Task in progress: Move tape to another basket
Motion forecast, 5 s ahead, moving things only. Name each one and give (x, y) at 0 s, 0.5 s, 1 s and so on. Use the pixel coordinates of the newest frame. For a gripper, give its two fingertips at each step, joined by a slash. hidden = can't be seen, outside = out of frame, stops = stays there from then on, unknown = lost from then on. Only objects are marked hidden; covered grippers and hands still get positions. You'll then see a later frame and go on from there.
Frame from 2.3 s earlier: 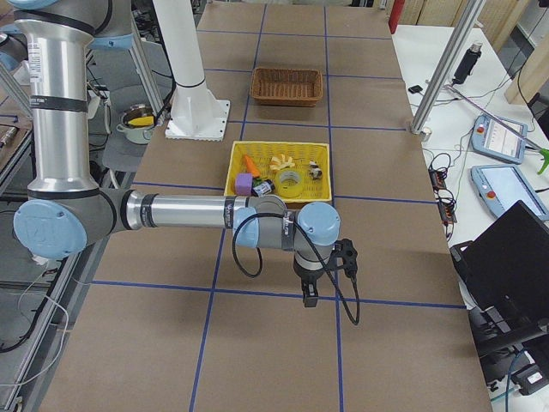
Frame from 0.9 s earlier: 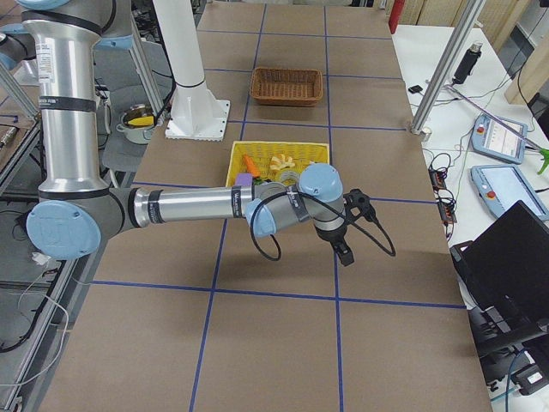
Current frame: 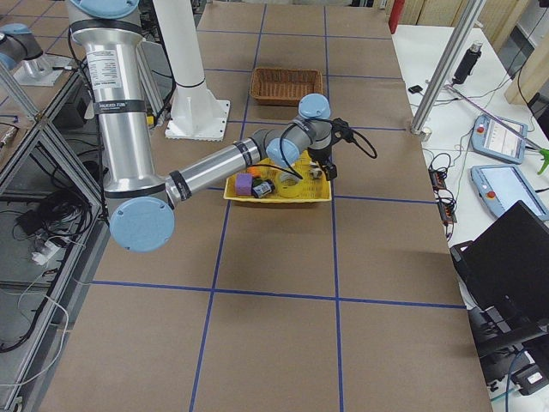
yellow tape roll: (289, 182) (289, 182) (289, 182) (298, 172) (318, 146) (336, 122) (330, 102) (325, 83) (320, 67) (317, 63) (315, 60)
robot's left gripper: outside outside outside outside outside outside (326, 4)/(320, 3) (324, 26)/(317, 21) (318, 45)/(311, 37) (316, 51)/(309, 43) (312, 56)/(305, 49)
robot's right gripper: (314, 162)/(327, 179) (295, 175)/(307, 188) (289, 183)/(299, 194) (295, 185)/(299, 188) (321, 174)/(324, 177) (341, 131)/(343, 135) (336, 101)/(337, 106) (325, 80)/(326, 84) (316, 75)/(317, 79) (311, 71)/(313, 75) (310, 67)/(312, 71)

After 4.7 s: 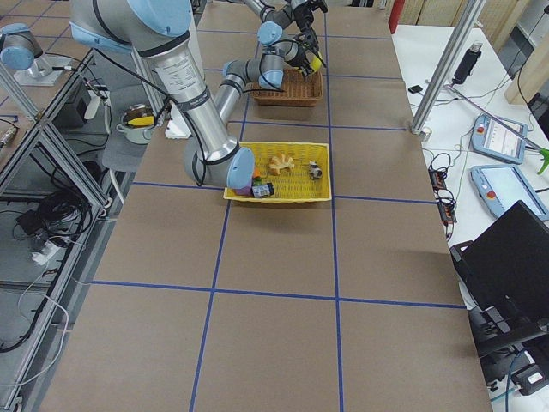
yellow tape roll: (315, 61) (314, 60) (313, 60) (309, 64) (302, 68) (296, 73) (293, 79) (291, 85) stops
robot's left gripper: (314, 54)/(307, 46) (312, 57)/(306, 51) (313, 57)/(309, 53) (311, 59)/(308, 54) (304, 65)/(305, 60) (297, 73)/(299, 68) (296, 75)/(298, 71) (294, 84)/(295, 81) (290, 87)/(291, 85) (295, 77)/(294, 74) (315, 46)/(313, 45)
robot's right gripper: (311, 68)/(312, 72) (310, 66)/(311, 71) (304, 62)/(310, 76) (316, 82)/(321, 99) (343, 118)/(352, 134) (353, 165)/(363, 187) (331, 223)/(341, 251) (325, 232)/(334, 262) (324, 232)/(334, 262) (325, 232)/(334, 262) (319, 237)/(328, 267)

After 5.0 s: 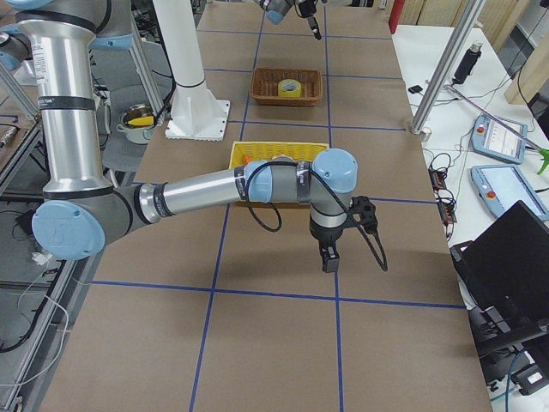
robot's left gripper: (317, 43)/(315, 42) (330, 4)/(326, 10) outside outside outside outside outside stops
robot's right gripper: (319, 238)/(327, 268) (314, 242)/(321, 273) (312, 247)/(318, 277) (311, 251)/(316, 282) (310, 253)/(315, 284) (309, 256)/(314, 287) (309, 259)/(313, 291) (313, 269)/(319, 301) stops

